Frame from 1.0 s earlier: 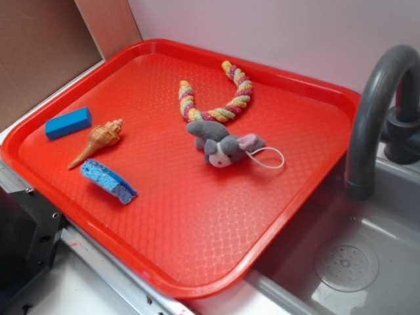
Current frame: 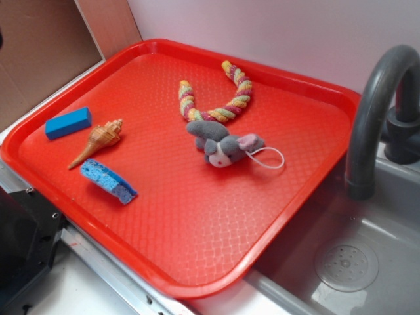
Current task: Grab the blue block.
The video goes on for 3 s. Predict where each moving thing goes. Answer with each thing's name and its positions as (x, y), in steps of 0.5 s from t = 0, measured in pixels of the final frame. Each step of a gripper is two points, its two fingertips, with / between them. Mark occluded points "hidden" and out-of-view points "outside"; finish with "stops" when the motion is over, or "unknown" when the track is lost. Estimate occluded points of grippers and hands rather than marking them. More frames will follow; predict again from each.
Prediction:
blue rectangular block: (68, 123) (68, 123) (68, 123) (68, 123) (69, 123) (72, 120) (74, 116)
robot's right gripper: outside/(1, 49) (27, 59)/(32, 79) (53, 87)/(57, 112) (61, 115)/(65, 141) (67, 122)/(70, 149) (72, 128)/(73, 148) (72, 111)/(78, 127)

